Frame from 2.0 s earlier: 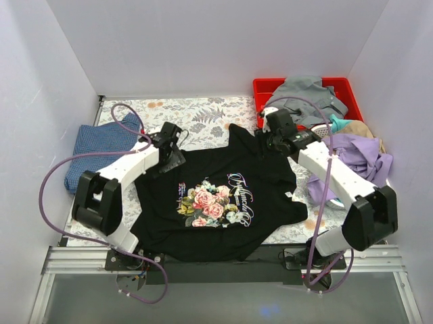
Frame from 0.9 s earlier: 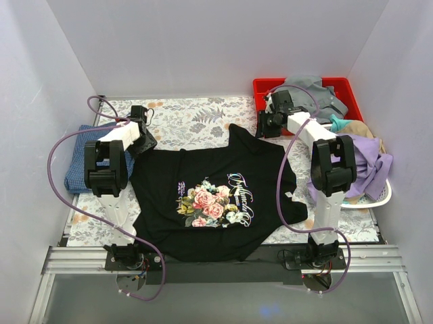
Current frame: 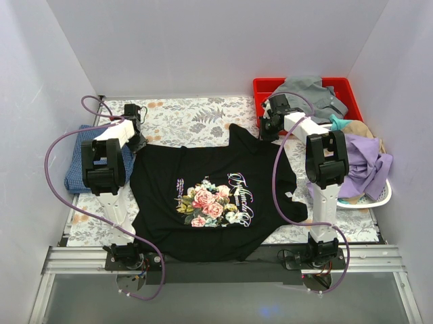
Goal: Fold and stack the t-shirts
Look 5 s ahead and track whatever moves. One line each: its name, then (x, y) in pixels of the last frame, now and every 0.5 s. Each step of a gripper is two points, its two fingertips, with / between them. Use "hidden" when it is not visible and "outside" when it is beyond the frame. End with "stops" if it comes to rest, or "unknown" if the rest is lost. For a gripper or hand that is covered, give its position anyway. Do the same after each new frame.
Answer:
robot's right gripper: (258, 142)/(258, 142) (259, 143)/(267, 144) (254, 145)/(260, 147) (251, 144)/(257, 147) (253, 141)/(260, 143) (254, 143)/(260, 145) (255, 142)/(260, 144) (253, 142)/(258, 145) (254, 143)/(254, 143) (258, 136)/(265, 137) (260, 142)/(265, 143)

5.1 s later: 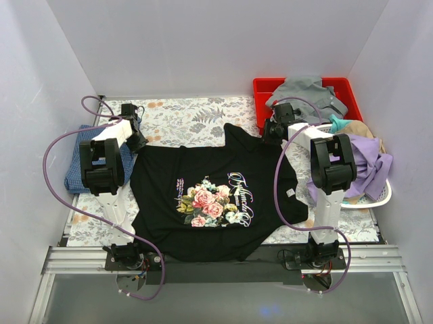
robot's left gripper: (142, 153)/(142, 153) (142, 153)/(142, 153) (142, 153)/(142, 153) (142, 153)/(142, 153) (137, 156)/(148, 149) (137, 152)/(151, 143) (144, 147)/(144, 147) (140, 146)/(154, 137) (141, 141)/(154, 133) (143, 142)/(148, 140) (145, 142)/(145, 142)
robot's right gripper: (260, 142)/(264, 143) (255, 139)/(260, 140) (251, 141)/(256, 142) (251, 143)/(251, 143) (264, 121)/(264, 121) (264, 125)/(264, 125) stops

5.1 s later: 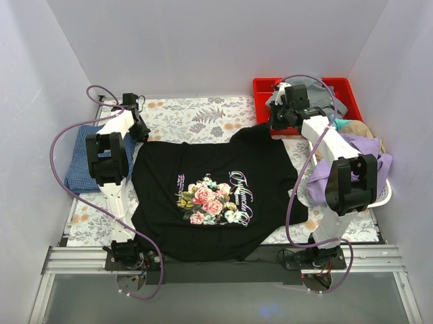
black floral-print t-shirt: (215, 195) (214, 197) (214, 204) (214, 207) (214, 209) (214, 209) (214, 209) (213, 206) (211, 197) (210, 190) (210, 190)
robot's left gripper: (146, 141)/(146, 141) (146, 141)/(146, 141) (143, 168)/(143, 168) (127, 183)/(127, 183) (122, 191)/(130, 186) (128, 160)/(141, 149) (160, 171)/(172, 162) (159, 180)/(170, 173) (158, 159)/(170, 153) (163, 152)/(175, 146) (164, 152)/(176, 145)
robot's right gripper: (268, 125)/(268, 125) (278, 136)/(278, 136) (291, 158)/(291, 158) (302, 174)/(302, 174) (304, 188)/(308, 189) (293, 158)/(301, 159) (270, 161)/(276, 162) (270, 169)/(275, 169) (273, 156)/(278, 157) (265, 146)/(272, 146) (259, 156)/(266, 156)

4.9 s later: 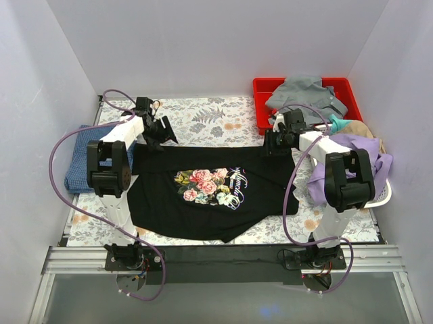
robot's left gripper: (165, 150)/(176, 143) (164, 153)/(176, 146) (164, 155)/(176, 148) (164, 156)/(177, 148) (164, 156)/(177, 149) (164, 157)/(176, 150) (164, 161)/(176, 154) (164, 161)/(176, 154) (163, 161)/(175, 155) (164, 162)/(177, 154) (163, 162)/(179, 153)
robot's right gripper: (260, 155)/(267, 155) (259, 161)/(262, 161) (256, 160)/(263, 160) (256, 159)/(267, 158) (261, 158)/(261, 158) (247, 173)/(247, 173) (252, 182)/(263, 180) (264, 169)/(273, 168) (274, 182)/(282, 181) (272, 175)/(283, 174) (269, 170)/(279, 169)

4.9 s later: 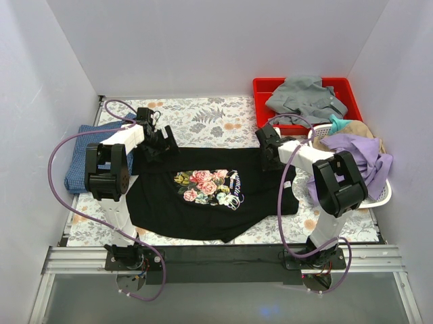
black floral-print t-shirt: (210, 190) (210, 191) (210, 191) (210, 191) (210, 191) (213, 180) (214, 170) stops
robot's left gripper: (163, 162)/(179, 153) (163, 162)/(179, 153) (163, 162)/(179, 153) (163, 162)/(180, 153) (163, 164)/(180, 154) (166, 157)/(182, 147) (168, 144)/(184, 135) (157, 152)/(175, 142) (149, 181)/(168, 169) (143, 199)/(162, 186) (139, 209)/(157, 195)
robot's right gripper: (269, 169)/(279, 168) (274, 181)/(284, 180) (271, 190)/(281, 190) (256, 168)/(267, 167) (248, 169)/(259, 167) (249, 155)/(259, 154) (253, 144)/(264, 143) (255, 146)/(267, 145) (241, 163)/(252, 160) (227, 159)/(237, 156) (221, 154)/(231, 152)

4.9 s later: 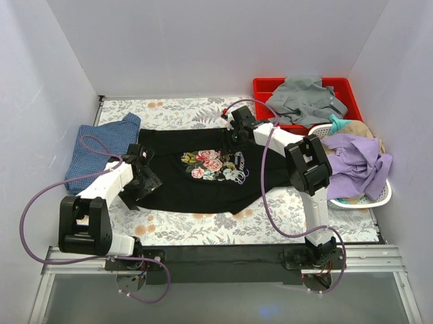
black floral-print t-shirt: (214, 168) (214, 168) (213, 169) (212, 171) (211, 174) stops
robot's left gripper: (139, 209)/(157, 195) (144, 183)/(161, 168) (141, 195)/(157, 180) (143, 203)/(155, 185) (144, 209)/(155, 189) (138, 199)/(151, 182) (129, 209)/(139, 189) (136, 183)/(148, 164) (161, 159)/(177, 146) (178, 160)/(194, 150) (177, 160)/(193, 150)
robot's right gripper: (221, 155)/(230, 152) (222, 155)/(231, 152) (223, 156)/(232, 154) (223, 157)/(232, 154) (224, 156)/(233, 154) (224, 156)/(233, 154) (224, 157)/(233, 154) (227, 156)/(237, 153) (254, 180)/(266, 179) (256, 206)/(268, 209) (248, 198)/(257, 200)

